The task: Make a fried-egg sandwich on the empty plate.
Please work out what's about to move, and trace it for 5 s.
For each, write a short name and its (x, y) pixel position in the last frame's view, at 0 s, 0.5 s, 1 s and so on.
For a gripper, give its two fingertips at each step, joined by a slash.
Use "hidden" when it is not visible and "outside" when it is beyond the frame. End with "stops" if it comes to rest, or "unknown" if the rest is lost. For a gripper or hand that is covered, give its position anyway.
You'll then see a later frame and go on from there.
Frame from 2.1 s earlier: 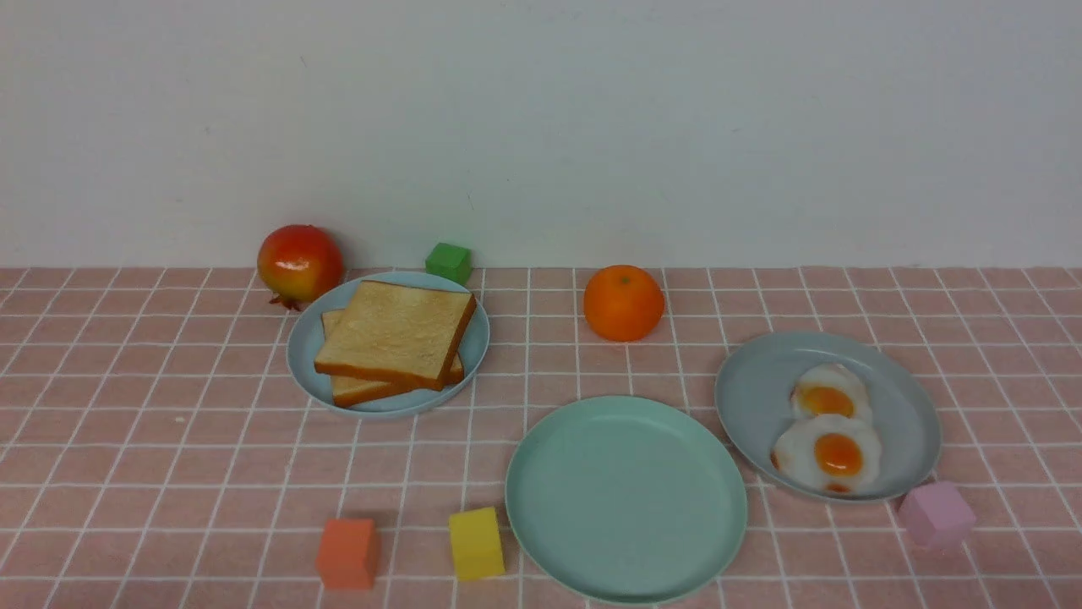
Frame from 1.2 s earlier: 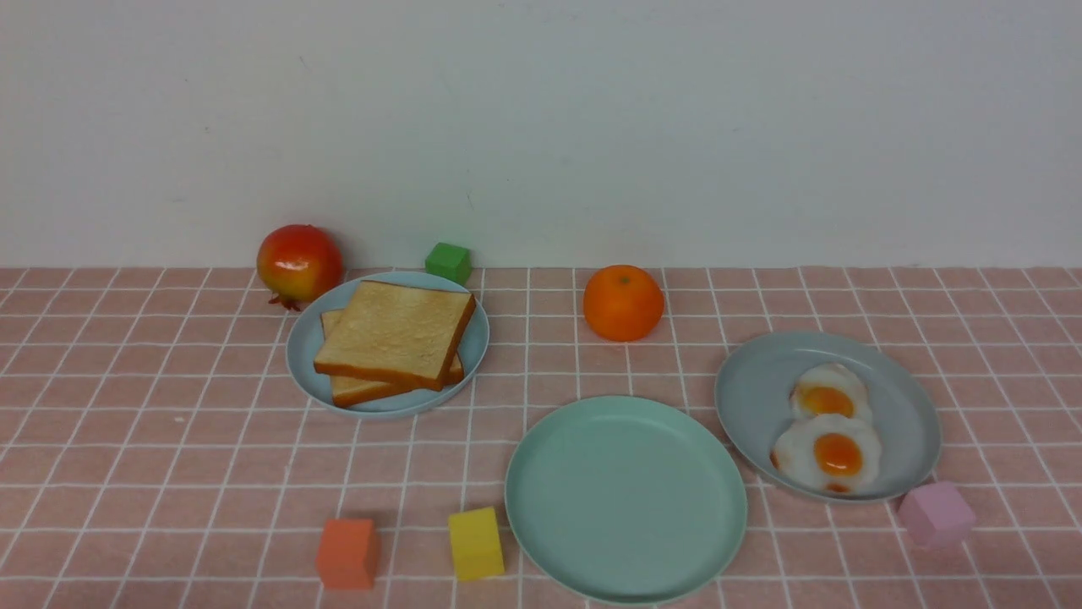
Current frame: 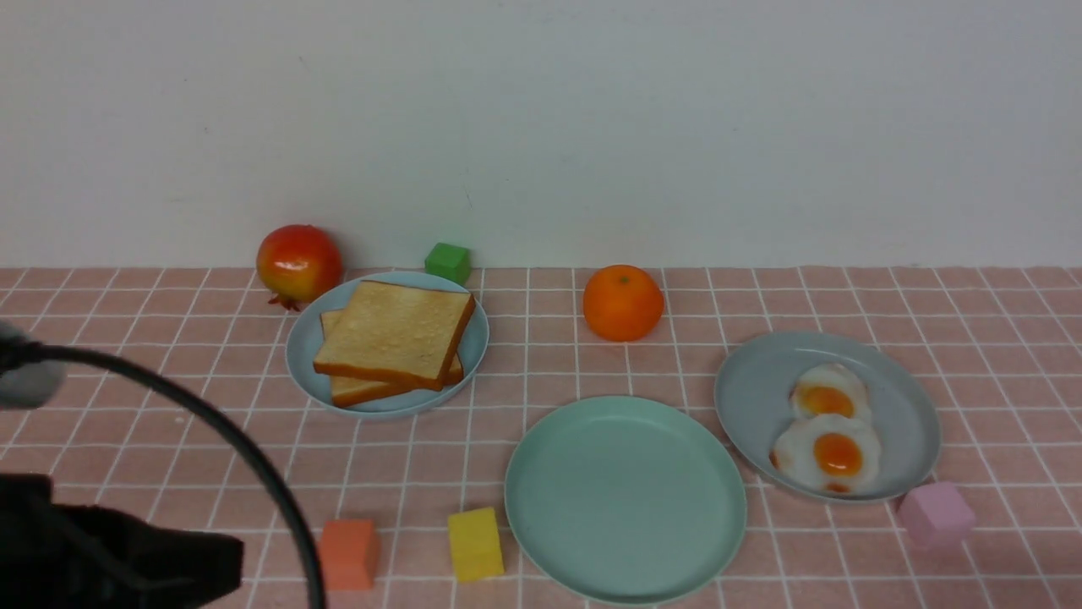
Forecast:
slice of toast: (396, 333) (396, 333) (395, 333) (392, 334) (391, 329) (385, 288) (461, 346) (602, 473) (630, 486) (623, 498) (624, 501)
robot's left gripper: (211, 561)/(212, 562) (346, 528)/(347, 528) (456, 369)/(457, 369) (424, 319)/(463, 329) (424, 338)/(465, 349) (442, 337)/(446, 338) (469, 252)/(474, 254) (641, 515)/(645, 520) (651, 518)/(654, 524) (635, 496)/(661, 554) (600, 318)/(602, 320)

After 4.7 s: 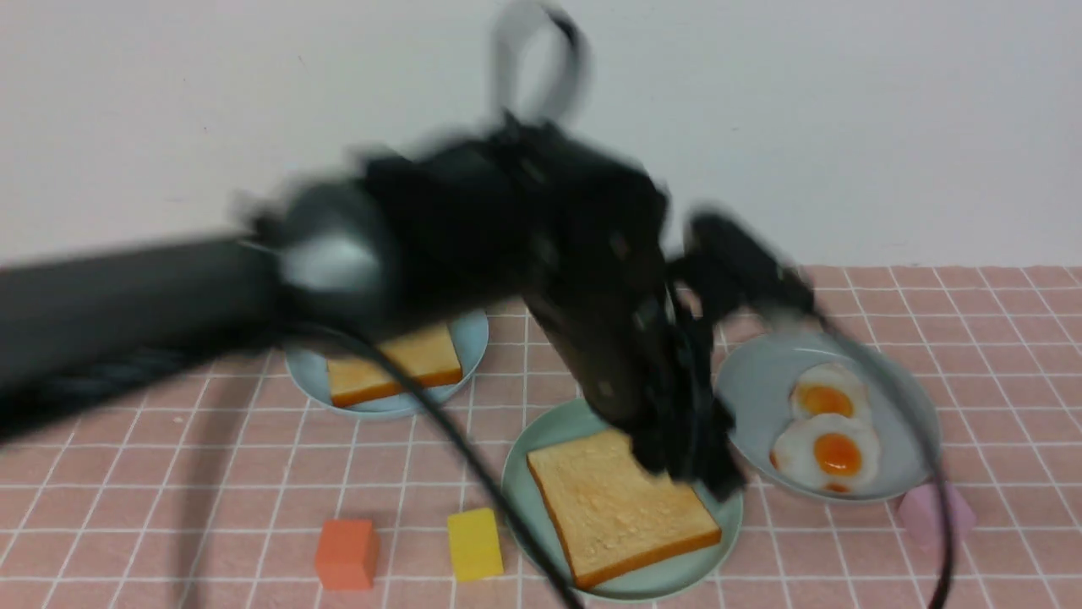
robot's left gripper: (660, 422)/(699, 471) (432, 444)/(434, 446) (137, 563)/(138, 566) (200, 573)/(202, 576) stops
robot's right gripper: outside (1037, 465)/(1045, 465) (895, 424)/(926, 427) (845, 420)/(900, 434) (841, 433)/(876, 442) (863, 436)/(863, 436) (870, 405)/(872, 405) (761, 433)/(813, 405) (747, 436)/(797, 417) (743, 442)/(792, 422) (768, 444)/(784, 437)

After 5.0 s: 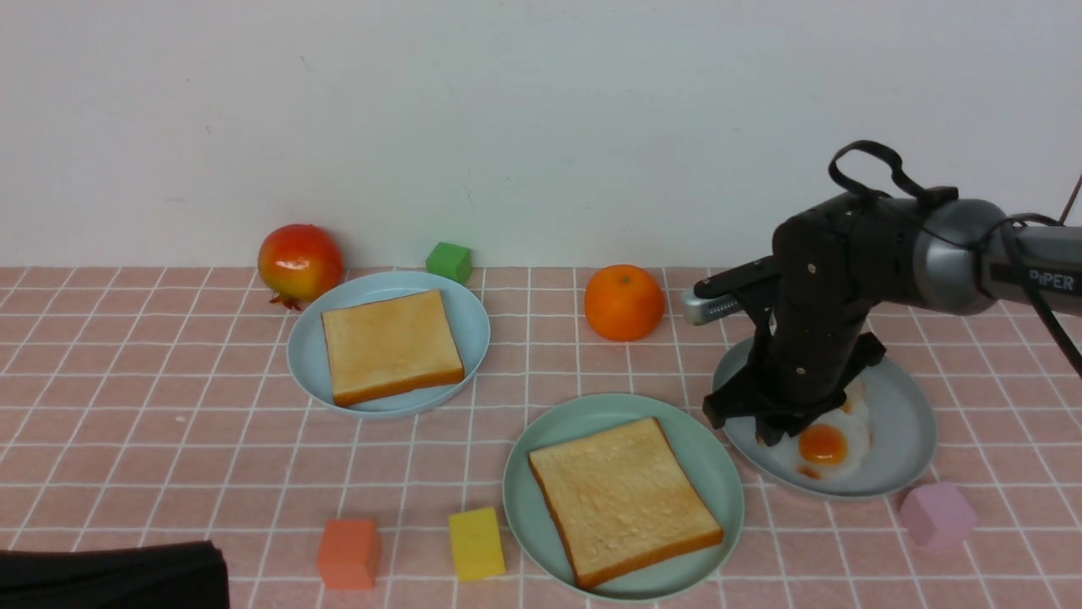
fried egg: (813, 442) (813, 442) (813, 442) (813, 442) (815, 443) (809, 441) (833, 433) (787, 424) (706, 416) (630, 457) (615, 477)
robot's left gripper: (208, 574)/(210, 577) (209, 575)/(210, 577) (209, 586)/(210, 588) (209, 587)/(210, 589) (209, 587)/(210, 589) (209, 587)/(210, 589) (209, 587)/(210, 589) (209, 587)/(210, 589) (220, 554)/(221, 556) (211, 549)/(212, 551) (209, 558)/(211, 559)
robot's right gripper: (766, 445)/(785, 436) (769, 424)/(776, 421) (848, 414)/(896, 433) (841, 430)/(886, 454) (827, 418)/(870, 443) (835, 429)/(854, 440) (870, 408)/(882, 413) (895, 358)/(905, 362) (805, 354)/(814, 358) (635, 434)/(644, 438) (645, 441)/(653, 445)

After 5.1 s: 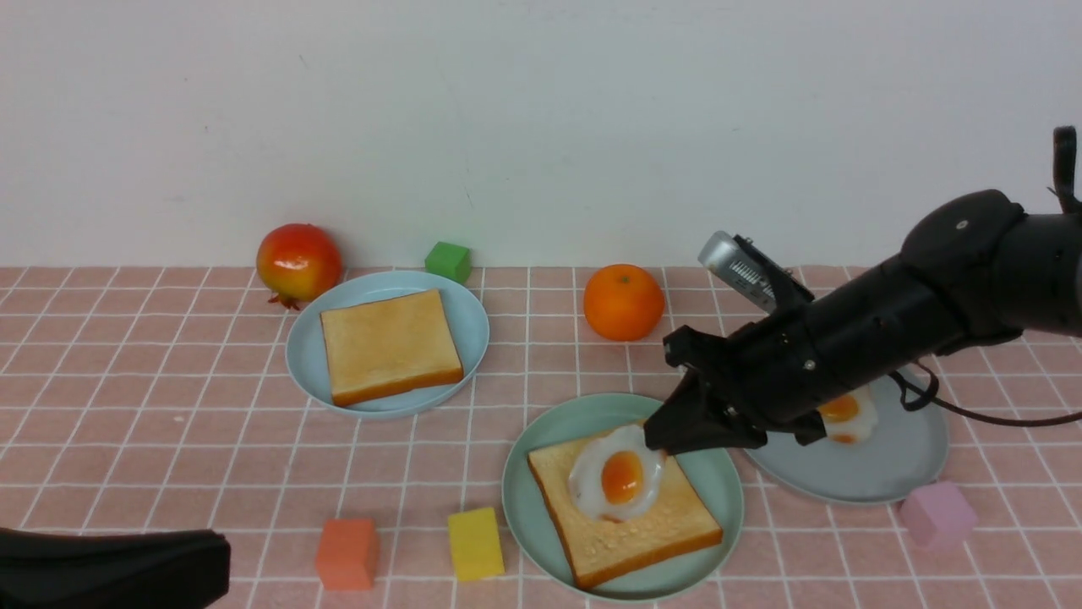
slice of toast: (390, 347) (390, 347) (390, 347) (390, 347) (390, 347) (390, 347) (388, 345) (388, 344) (388, 346) (384, 349) (399, 306)
fried egg: (617, 474) (612, 485) (615, 495) (617, 504) stops
robot's left gripper: (209, 558)/(211, 559) (209, 559)/(211, 560) (210, 556)/(212, 557) (303, 515)/(305, 517) (411, 404)/(413, 404) (388, 366)/(397, 375) (387, 351)/(412, 379) (391, 357)/(417, 384) (393, 366)/(415, 389) (413, 382)/(415, 385) (408, 304)/(411, 307)
robot's right gripper: (646, 438)/(654, 442) (639, 451)/(647, 455) (637, 456)/(686, 474) (864, 446)/(886, 444) outside (1077, 480)/(1079, 478) (1062, 455)/(1064, 453) (1057, 458)/(1060, 456) (1056, 458)/(1058, 456) (1049, 462)/(1052, 459) outside

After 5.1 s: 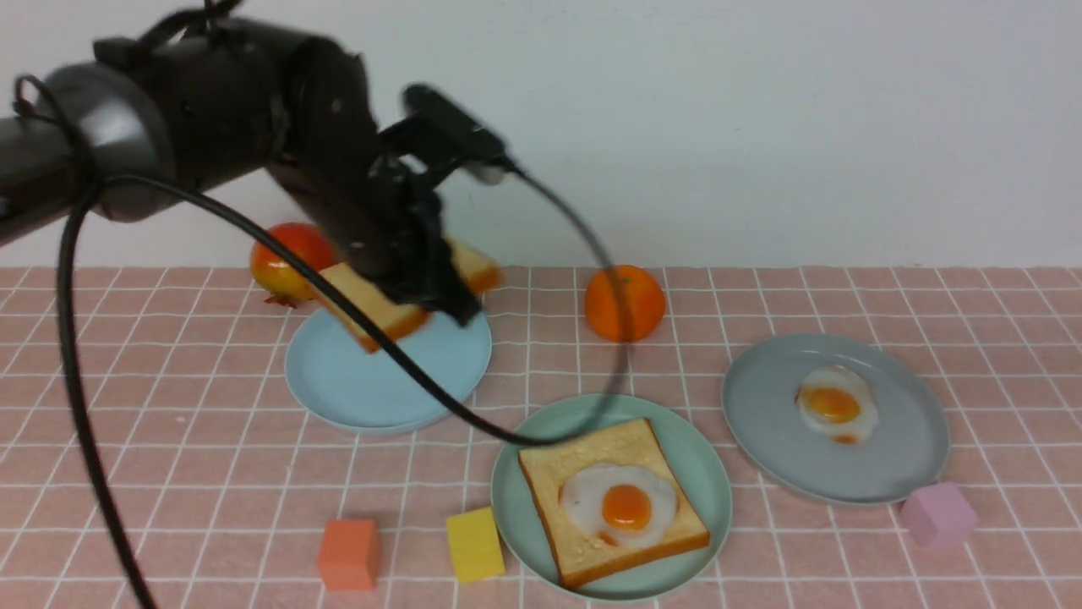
slice of toast: (404, 291) (583, 453) (620, 491) stops
robot's left gripper: (440, 296)/(443, 299) (647, 497)/(650, 502) (646, 522)/(648, 527) (648, 532)/(651, 536) (648, 523)/(665, 549) (661, 428)/(680, 450) (358, 425)/(360, 427) outside stops

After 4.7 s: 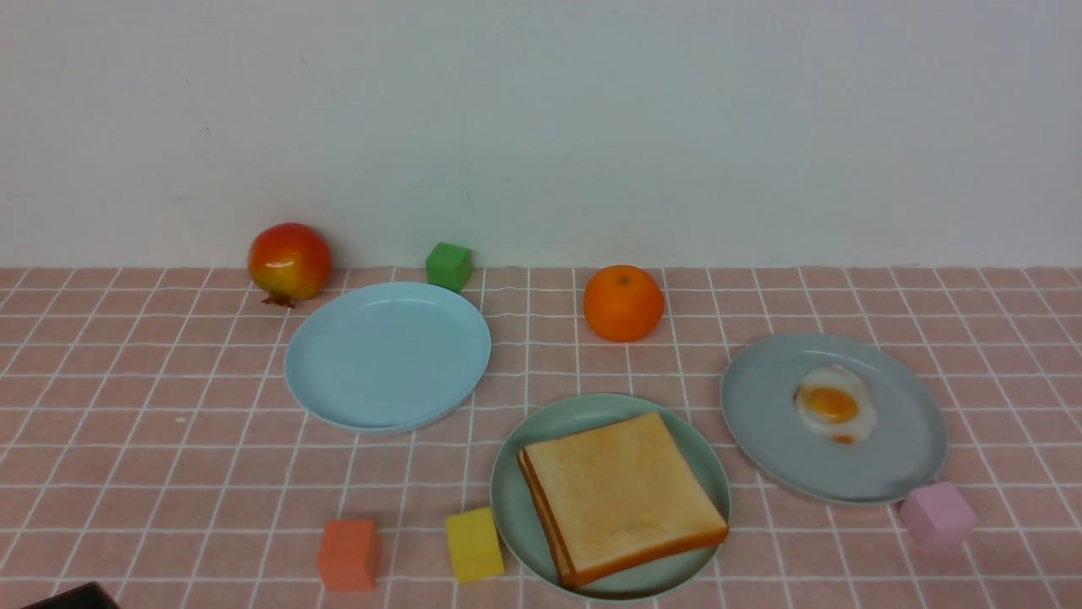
robot's left gripper: outside outside outside (51, 519)/(53, 521) outside stops

